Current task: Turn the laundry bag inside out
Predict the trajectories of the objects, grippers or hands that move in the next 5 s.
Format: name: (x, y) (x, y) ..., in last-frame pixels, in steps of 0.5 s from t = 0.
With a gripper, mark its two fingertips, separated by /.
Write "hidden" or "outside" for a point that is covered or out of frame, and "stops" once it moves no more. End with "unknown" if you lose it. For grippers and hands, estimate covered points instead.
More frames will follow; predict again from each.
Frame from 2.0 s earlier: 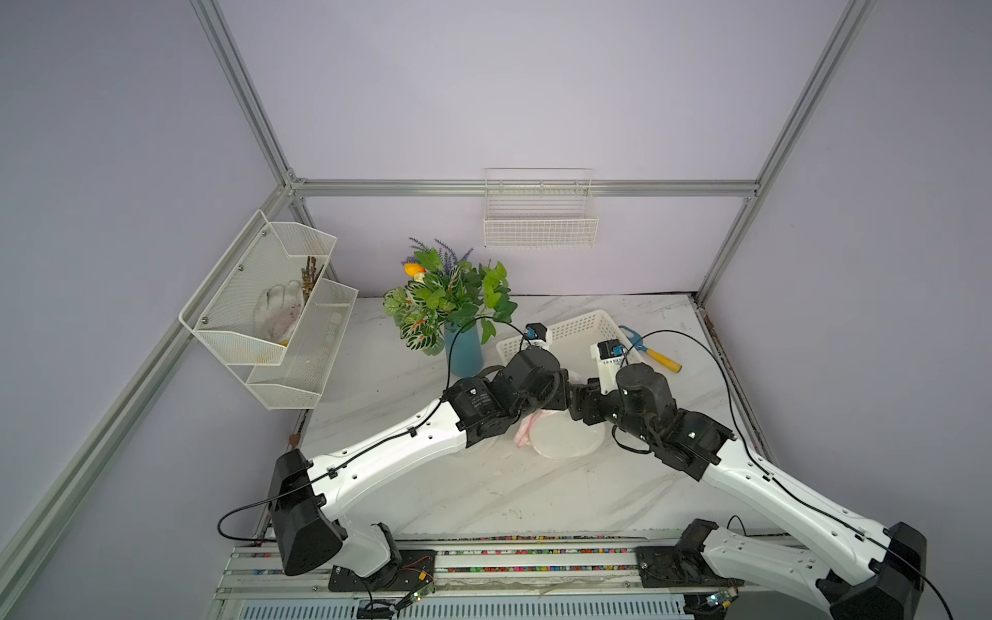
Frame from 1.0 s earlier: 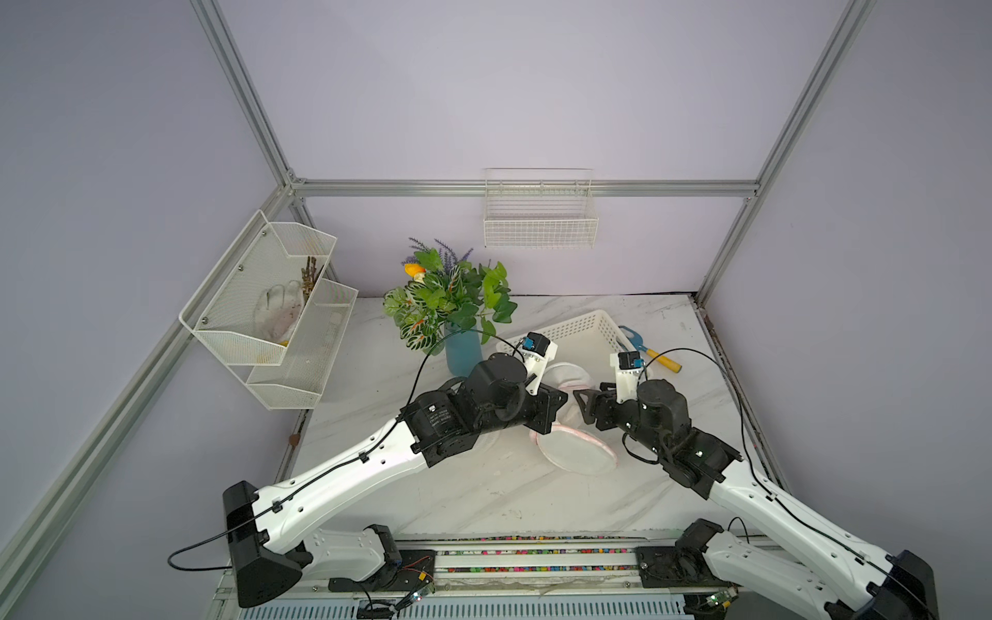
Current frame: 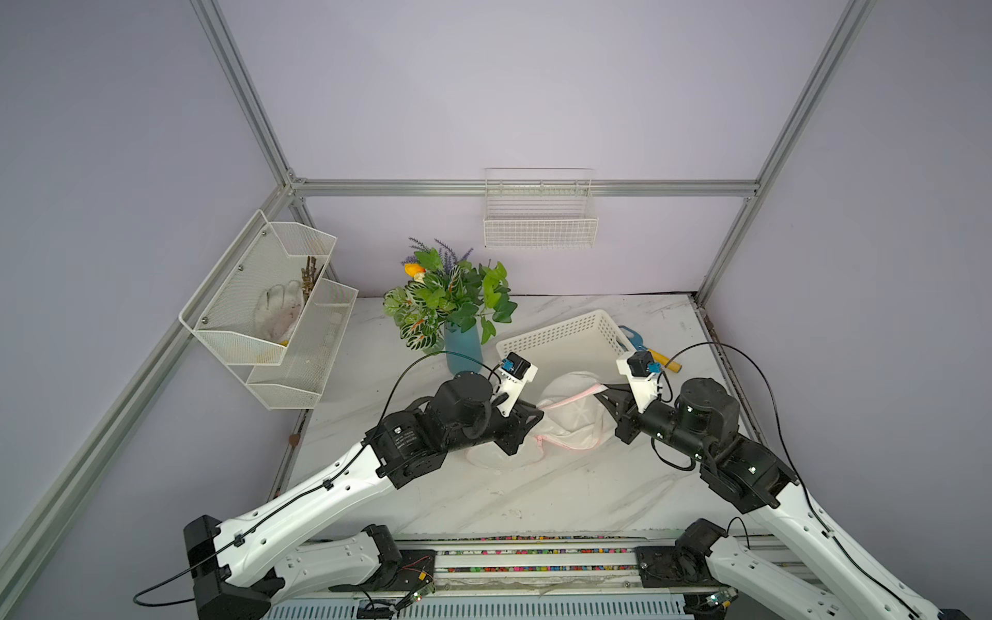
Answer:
white mesh laundry bag with pink trim: (564, 415) (580, 429) (578, 432) (579, 432) (574, 424) (570, 419) (570, 423) (574, 421) (577, 424) (573, 438) (565, 453)
robot's left gripper: (535, 409)/(542, 415) (535, 402)/(567, 424) (539, 387)/(577, 416) (552, 391)/(587, 422) (541, 371)/(582, 395) (540, 376)/(575, 401) (562, 392)/(576, 407) (575, 404)/(576, 406) (585, 419)/(585, 420) (577, 431)/(577, 432) (559, 454)/(559, 455)
robot's right gripper: (594, 390)/(595, 388) (589, 397)/(591, 395) (588, 397)/(589, 395) (586, 392)/(587, 391) (582, 390)/(584, 389) (586, 394)/(587, 392) (583, 399)/(584, 396) (595, 383)/(596, 381) (605, 376)/(607, 374) (595, 382)/(600, 377) (587, 410)/(602, 395)

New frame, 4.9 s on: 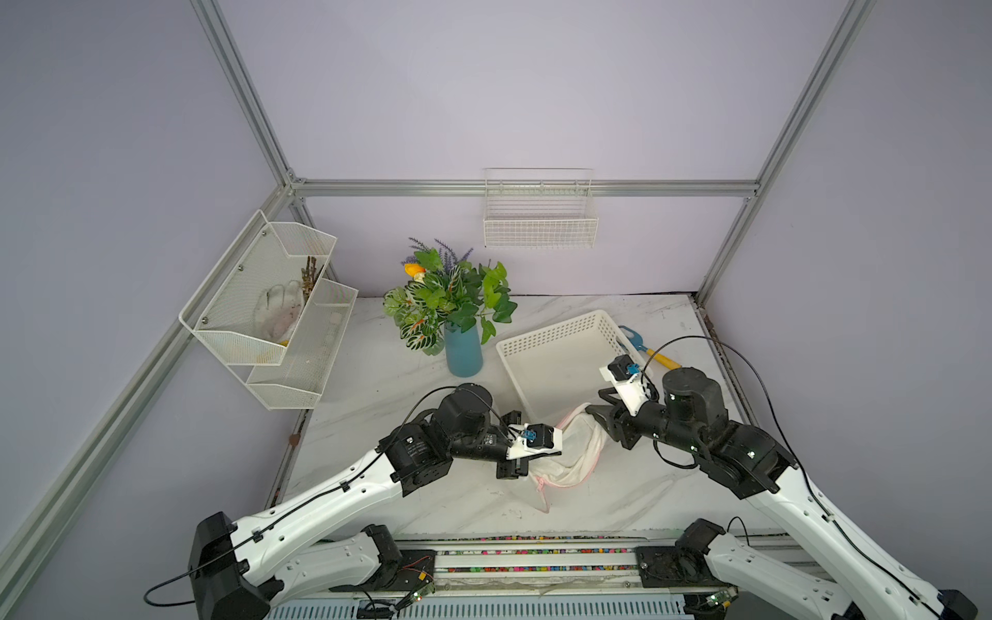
white mesh laundry bag with pink trim: (566, 451) (561, 462) (556, 434) (556, 436) (555, 438) (555, 442) (558, 434) stops
robot's left gripper: (560, 452)/(560, 453) (549, 453)/(549, 455) (538, 435)/(538, 436) (541, 444)/(541, 445) (537, 439)/(537, 440) (537, 439)/(537, 440) (544, 435)/(545, 436) (545, 427)/(545, 428) (548, 428)/(548, 430) (550, 426)/(551, 427) (553, 435)/(553, 436)
robot's right gripper: (588, 407)/(602, 393) (578, 423)/(591, 406) (570, 401)/(579, 395) (573, 400)/(574, 399) (569, 413)/(571, 412) (574, 418)/(591, 410) (579, 406)/(596, 399) (586, 418)/(603, 410) (588, 390)/(592, 388) (582, 390)/(588, 388) (592, 376)/(593, 375)

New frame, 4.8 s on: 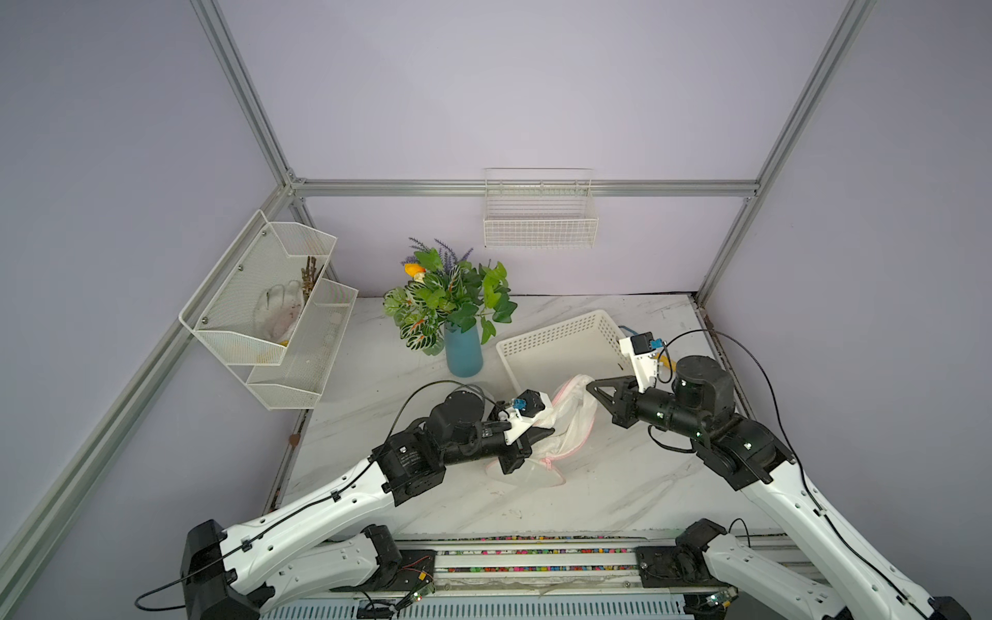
white mesh laundry bag with pink trim: (560, 423) (556, 435) (552, 446) (558, 443) (558, 400) (559, 390) (558, 385) (557, 386) (560, 396) (563, 405) (565, 411)
robot's left gripper: (552, 429)/(552, 430) (555, 451)/(555, 452) (538, 446)/(539, 448) (547, 437)/(548, 438) (552, 410)/(552, 411) (552, 398)/(553, 399) (552, 397)/(553, 398) (542, 389)/(543, 390) (552, 408)/(553, 409) stops
robot's right gripper: (588, 385)/(590, 385) (587, 379)/(588, 378) (581, 420)/(589, 415) (591, 403)/(609, 398) (603, 397)/(619, 390) (593, 392)/(596, 391) (596, 392)/(597, 392) (614, 390)/(631, 382) (604, 384)/(615, 371) (594, 380)/(606, 364) (586, 378)/(599, 363)

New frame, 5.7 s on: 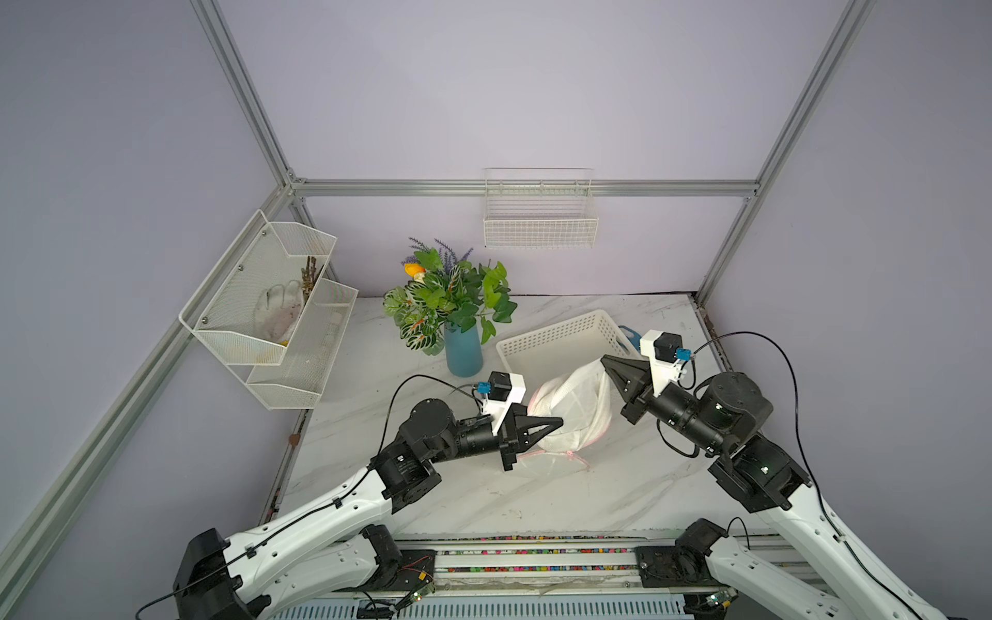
white mesh laundry bag with pink trim: (567, 414) (563, 430) (558, 416) (556, 392) (556, 389) (556, 403) (552, 401) (553, 427) (557, 452) (559, 464) (560, 467)
robot's left gripper: (561, 420)/(562, 421) (560, 437)/(560, 439) (547, 423)/(547, 424) (548, 395)/(549, 396) (547, 390)/(547, 391) (556, 399)/(556, 401) (546, 403)/(546, 404) (544, 440)/(544, 442) (549, 461)/(549, 463) (550, 472)/(550, 474) (551, 475)/(550, 476)
robot's right gripper: (602, 360)/(604, 358) (592, 364)/(593, 363) (586, 401)/(599, 391) (604, 392)/(618, 387) (602, 382)/(603, 382) (585, 410)/(585, 410) (614, 388)/(628, 385) (595, 391)/(610, 379) (571, 425)/(577, 408) (568, 448)/(566, 440) (558, 435)/(558, 434)

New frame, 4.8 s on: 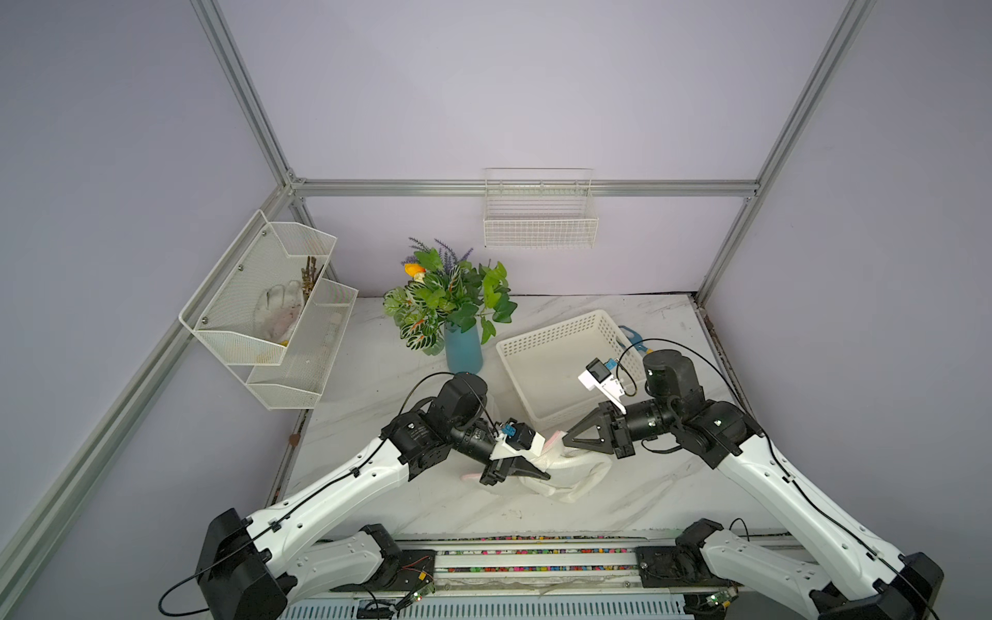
white mesh laundry bag with pink trim: (561, 467) (560, 468) (561, 457) (562, 446) (563, 439) (558, 418) (565, 426) (569, 440) (572, 453) (573, 462) (577, 460)
robot's left gripper: (550, 474)/(549, 476) (555, 479)/(554, 480) (547, 467)/(547, 468) (551, 447)/(551, 448) (554, 449)/(554, 450) (550, 430)/(550, 431) (559, 418)/(559, 419) (558, 453)/(558, 454) (558, 460)/(558, 461) (560, 441)/(553, 456) (542, 441)/(534, 461)
robot's right gripper: (565, 441)/(565, 440) (543, 434)/(543, 433) (570, 407)/(580, 402) (604, 410)/(613, 403) (604, 402)/(605, 401) (589, 420)/(599, 417) (607, 407)/(625, 389) (595, 436)/(602, 406) (585, 456)/(585, 438) (580, 454)/(580, 452) (589, 448)/(588, 446)

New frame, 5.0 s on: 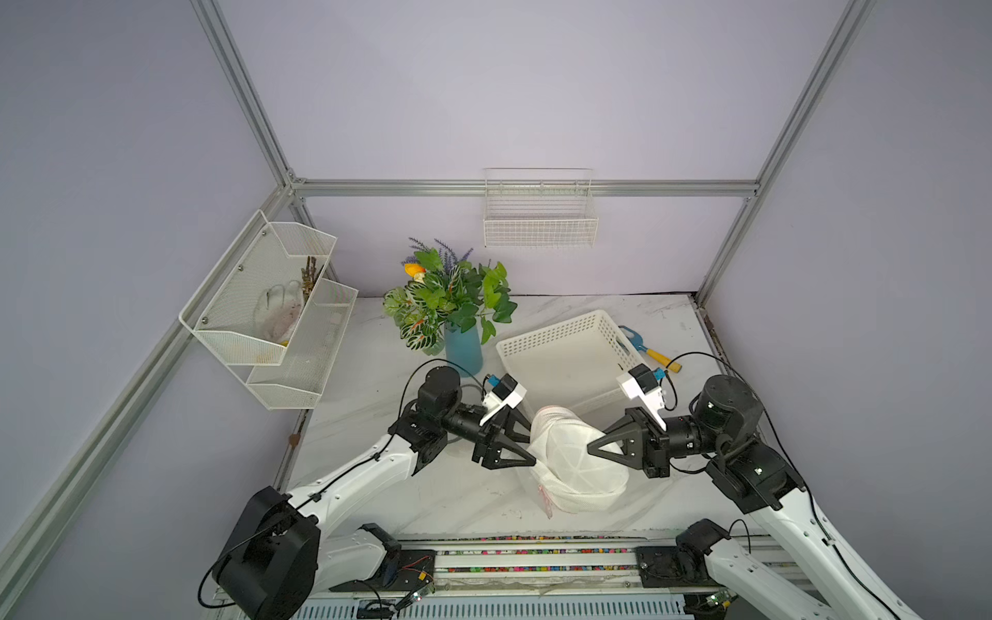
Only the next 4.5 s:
white mesh laundry bag with pink trim: (577, 460) (573, 459) (575, 459) (576, 460) (581, 458) (582, 419) (598, 392) (607, 377) (605, 388) (594, 392)
robot's left gripper: (542, 441)/(534, 461) (538, 449)/(537, 452) (539, 442)/(535, 455) (538, 443)/(537, 445) (539, 432)/(538, 436) (550, 425)/(551, 433) (515, 399)/(529, 427) (548, 406)/(565, 442) (528, 366)/(554, 402) (555, 363)/(567, 398)
robot's right gripper: (589, 448)/(588, 446) (587, 442)/(587, 440) (590, 445)/(590, 444) (592, 452)/(591, 450) (597, 446)/(596, 444) (599, 380)/(599, 379) (631, 356)/(630, 356) (638, 335)/(637, 336) (632, 347)/(631, 348) (620, 351)/(620, 353)

